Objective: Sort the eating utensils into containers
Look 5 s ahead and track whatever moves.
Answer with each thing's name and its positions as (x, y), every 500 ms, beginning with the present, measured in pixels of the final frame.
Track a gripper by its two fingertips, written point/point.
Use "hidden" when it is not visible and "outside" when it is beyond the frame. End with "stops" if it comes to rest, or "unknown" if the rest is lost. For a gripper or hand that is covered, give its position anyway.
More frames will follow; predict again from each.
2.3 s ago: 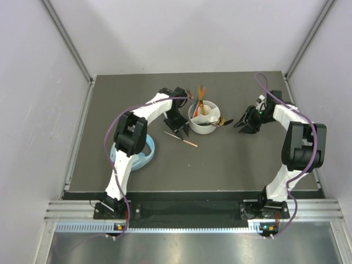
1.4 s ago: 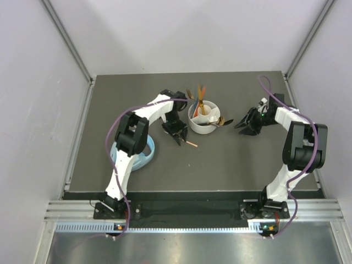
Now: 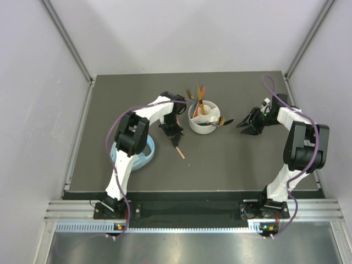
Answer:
thin knife with peach handle: (175, 145) (173, 118) (175, 101) (183, 102) (191, 102) stops
robot's left gripper: (175, 146)/(175, 146) (166, 131)/(166, 131) (174, 92)/(174, 92) (190, 93)/(190, 93) (194, 98)/(194, 98) (195, 106)/(195, 106) (190, 107)/(194, 108) (169, 95)/(176, 94) (174, 123)/(180, 121) (172, 124)/(177, 122) (173, 127)/(179, 125)

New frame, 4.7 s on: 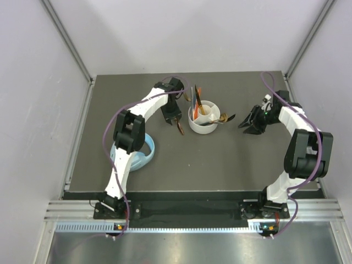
copper knife: (177, 119) (177, 119) (175, 121) (171, 128) (164, 137) (163, 134) (161, 125) (167, 115) (183, 108) (197, 106) (206, 105)
robot's left gripper: (172, 125)/(177, 122) (175, 127)/(180, 125) (175, 125)/(177, 124) (169, 133)/(172, 133) (162, 140)/(165, 140) (162, 137)/(164, 137) (159, 124)/(162, 124) (164, 111)/(167, 111) (188, 104)/(191, 104) (198, 97)/(201, 97) (208, 100)/(210, 100)
robot's right gripper: (239, 127)/(244, 132) (239, 128)/(244, 133) (239, 129)/(243, 134) (239, 129)/(243, 133) (238, 128)/(242, 133) (237, 127)/(242, 132) (234, 122)/(238, 126) (230, 122)/(235, 126) (227, 122)/(232, 126) (223, 123)/(229, 127) (223, 127)/(228, 131)

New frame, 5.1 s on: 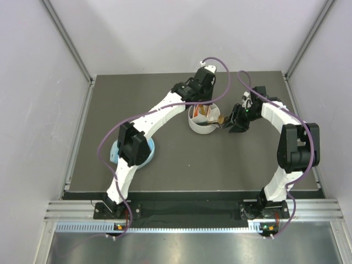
robot's left gripper: (208, 100)/(210, 101) (206, 95)/(208, 96) (203, 100)/(206, 100) (204, 102)/(206, 103) (204, 103)/(206, 104) (203, 104)/(206, 105) (203, 104)/(205, 104) (202, 103)/(204, 104) (205, 108)/(207, 109) (203, 108)/(209, 110) (206, 98)/(212, 100)
robot's right gripper: (223, 128)/(229, 132) (224, 129)/(230, 133) (226, 130)/(231, 134) (226, 130)/(232, 133) (226, 130)/(232, 133) (226, 129)/(231, 133) (224, 128)/(230, 132) (224, 125)/(229, 129) (223, 120)/(228, 124) stops

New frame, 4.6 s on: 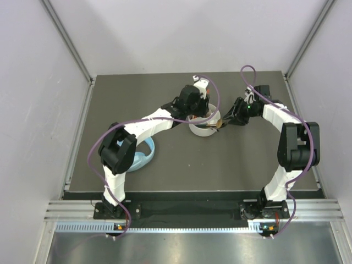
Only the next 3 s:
robot's left gripper: (203, 108)/(209, 110) (206, 90)/(213, 92) (153, 82)/(161, 79) (151, 110)/(159, 107) (160, 113)/(167, 110) (162, 113)/(169, 110) unknown
robot's right gripper: (224, 119)/(229, 122) (225, 120)/(231, 124) (238, 114)/(245, 118) (247, 108)/(255, 112) (251, 108)/(259, 113) (252, 103)/(260, 109) unknown

